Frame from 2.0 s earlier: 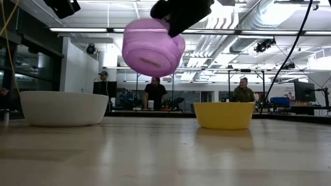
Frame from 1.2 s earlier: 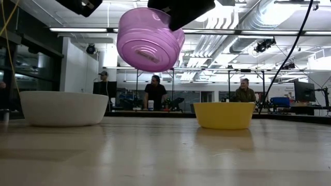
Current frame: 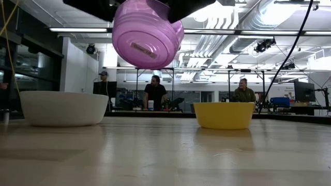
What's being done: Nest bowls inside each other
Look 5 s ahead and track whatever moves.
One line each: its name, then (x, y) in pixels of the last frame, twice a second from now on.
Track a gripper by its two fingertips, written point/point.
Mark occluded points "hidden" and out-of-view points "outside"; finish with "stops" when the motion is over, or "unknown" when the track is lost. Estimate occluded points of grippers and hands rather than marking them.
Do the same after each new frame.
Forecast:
translucent purple bowl: (148, 33) (148, 39) (148, 57) (145, 53) (141, 48) (138, 44) (135, 42) (133, 39) (130, 38) (124, 41) (123, 41)
robot's left gripper: (111, 19)/(108, 18) (117, 18)/(107, 14) (110, 20)/(97, 15) (112, 31)/(97, 30) (114, 32)/(99, 33) (110, 36)/(102, 37) (102, 34)/(101, 34) (101, 33)/(101, 33) (97, 30)/(97, 30) (88, 27)/(88, 27) (89, 27)/(89, 27)
robot's right gripper: (172, 19)/(172, 19) (173, 26)/(173, 26) (175, 49)/(175, 49) (176, 42)/(176, 42) (170, 38)/(170, 38) (169, 38)/(169, 38) (164, 32)/(162, 32) (161, 31)/(152, 31) (150, 21)/(138, 23) (143, 15)/(132, 17) (145, 20)/(134, 21)

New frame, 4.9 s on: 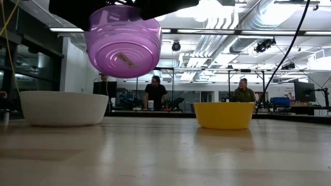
translucent purple bowl: (123, 41) (121, 42) (121, 46) (117, 52) (110, 60) (101, 68) (90, 75) (80, 82) (75, 90) (72, 98) (69, 104)
robot's left gripper: (88, 27)/(88, 27) (86, 26)/(86, 26) (89, 32)/(89, 32) (82, 38)/(82, 38) (80, 41)/(80, 41) (79, 58)/(79, 58) (70, 68)/(70, 68) (64, 70)/(64, 70) (56, 88)/(56, 88) (62, 86)/(57, 86) (69, 77)/(62, 76)
robot's right gripper: (143, 16)/(133, 18) (153, 30)/(142, 30) (153, 28)/(142, 29) (154, 12)/(142, 14) outside outside outside outside outside outside outside

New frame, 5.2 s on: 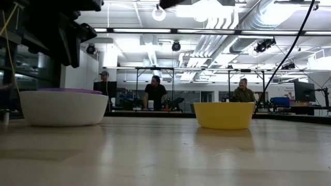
robot's left gripper: (77, 66)/(70, 64) (77, 65)/(70, 63) (72, 65)/(65, 62) (72, 65)/(64, 62) (70, 63)/(62, 60) stops
robot's right gripper: outside/(165, 6) (189, 43)/(185, 48) (204, 72)/(204, 75) (222, 79)/(221, 81) (233, 99)/(231, 100) (229, 104)/(227, 104) (227, 104)/(225, 104) (229, 108)/(228, 109) (230, 111)/(229, 111) (228, 104)/(227, 105) (225, 103)/(224, 104)

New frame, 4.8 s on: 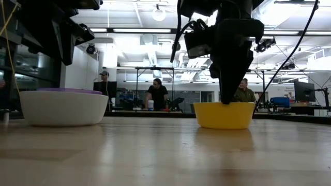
yellow bowl: (224, 115) (224, 115) (224, 115) (224, 115) (222, 115) (208, 106) (188, 85) (191, 74) (172, 34) (168, 48) (166, 56)
robot's left gripper: (69, 63)/(61, 59) (68, 63)/(59, 59) (68, 63)/(59, 59) (68, 63)/(59, 59) (68, 63)/(59, 59) (71, 60)/(64, 55) (46, 61)/(35, 56) (43, 56)/(30, 51) (66, 25)/(49, 20) (79, 15)/(63, 11) (99, 30)/(88, 26)
robot's right gripper: (226, 103)/(226, 104) (221, 103)/(221, 104) (226, 109)/(225, 110) (224, 109)/(224, 109) (224, 109)/(224, 109) (217, 94)/(217, 94) (199, 69)/(199, 69) (220, 56)/(220, 56) (209, 13)/(209, 13) (204, 19)/(204, 19) (190, 30)/(190, 30)

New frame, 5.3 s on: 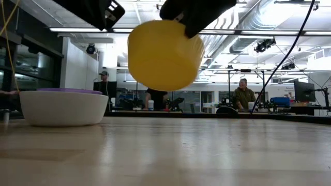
yellow bowl: (165, 55) (164, 66) (159, 63) (152, 57) (149, 54) (144, 51) (142, 48) (141, 47) (140, 48) (139, 49) (137, 51)
robot's left gripper: (103, 28)/(92, 21) (101, 39)/(88, 35) (112, 35)/(99, 32) (121, 33)/(109, 31) (122, 44)/(110, 43) (113, 45)/(112, 45) (110, 43)/(109, 43) (111, 42)/(111, 42) (110, 42)/(110, 42) (110, 42)/(110, 42) (106, 45)/(106, 45)
robot's right gripper: (189, 35)/(189, 35) (186, 50)/(186, 50) (183, 43)/(183, 43) (177, 36)/(177, 36) (174, 33)/(174, 33) (173, 32)/(173, 32) (170, 25)/(170, 25) (170, 20)/(161, 27) (170, 18)/(160, 26) (167, 19)/(158, 27) (169, 12)/(159, 20)

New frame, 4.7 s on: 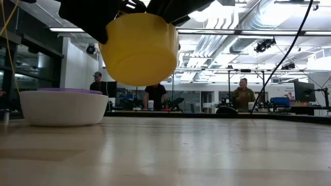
yellow bowl: (139, 49) (136, 52) (137, 52) (134, 56) (138, 52) (140, 41) (137, 59) (128, 64) (122, 57) (100, 62) (78, 63)
robot's left gripper: (110, 41)/(110, 41) (106, 44)/(106, 44) (107, 42)/(107, 42) (106, 44)/(106, 44) (110, 44)/(110, 44) (112, 37)/(112, 37) (107, 47)/(107, 47) (104, 48)/(104, 48) (100, 51)/(100, 51) (80, 55)/(80, 55) (59, 60)/(59, 60)
robot's right gripper: (167, 19)/(158, 27) (170, 12)/(160, 20) (174, 15)/(164, 23) (177, 31)/(168, 36) (171, 16)/(161, 24) outside/(157, 2) outside outside outside (230, 14)/(220, 24) (240, 42)/(229, 50)

